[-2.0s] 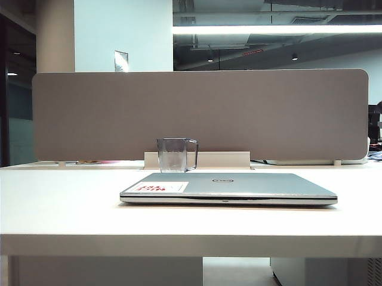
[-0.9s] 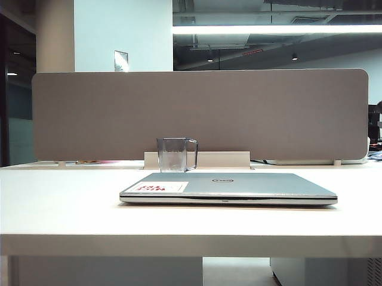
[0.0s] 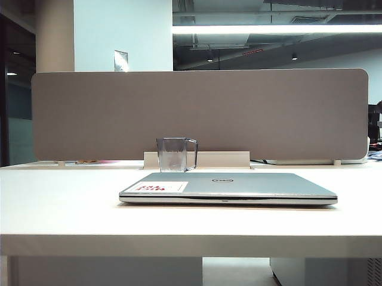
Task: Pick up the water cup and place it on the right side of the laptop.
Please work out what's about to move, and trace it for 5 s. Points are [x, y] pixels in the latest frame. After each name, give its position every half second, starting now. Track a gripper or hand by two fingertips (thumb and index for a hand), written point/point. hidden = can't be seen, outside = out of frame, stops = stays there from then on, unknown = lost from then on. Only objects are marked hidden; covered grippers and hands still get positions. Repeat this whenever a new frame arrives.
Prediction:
robot's right gripper: outside outside [370, 39]/[372, 39] [290, 68]/[291, 68] [251, 102]/[257, 104] [231, 109]/[237, 111] [203, 123]/[208, 124] [196, 135]/[202, 137] [193, 144]/[203, 146] [193, 156]/[204, 157] [192, 156]/[202, 158]

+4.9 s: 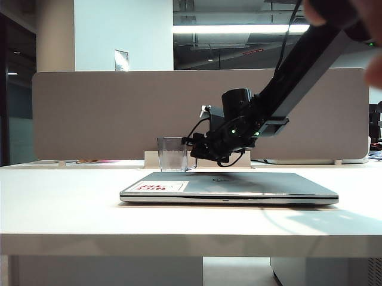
clear cup with handle: [175, 155] [175, 155] [175, 155] [177, 155] [180, 153] [178, 147] [201, 105] [245, 81] [281, 57] [305, 20] [341, 29]
human hand: [367, 18]/[314, 18] [304, 35]/[275, 3] [293, 53]/[263, 12] [282, 47]/[264, 7] [280, 39]/[269, 5] [308, 25]/[310, 0] outside outside outside outside outside
robot's right gripper: [192, 155]/[203, 157] [193, 157]/[204, 158] [194, 157]/[205, 158] [196, 153]/[205, 155] [200, 153]/[202, 154] [197, 150]/[198, 150] [218, 110]/[220, 111] [262, 85]/[263, 85] [303, 58]/[305, 59] [332, 15]/[334, 15] outside

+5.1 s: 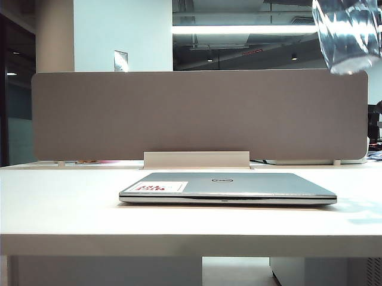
clear cup with handle: [352, 32] [357, 77] [370, 120] [367, 154] [361, 165] [357, 167] [355, 168] [353, 169] stops

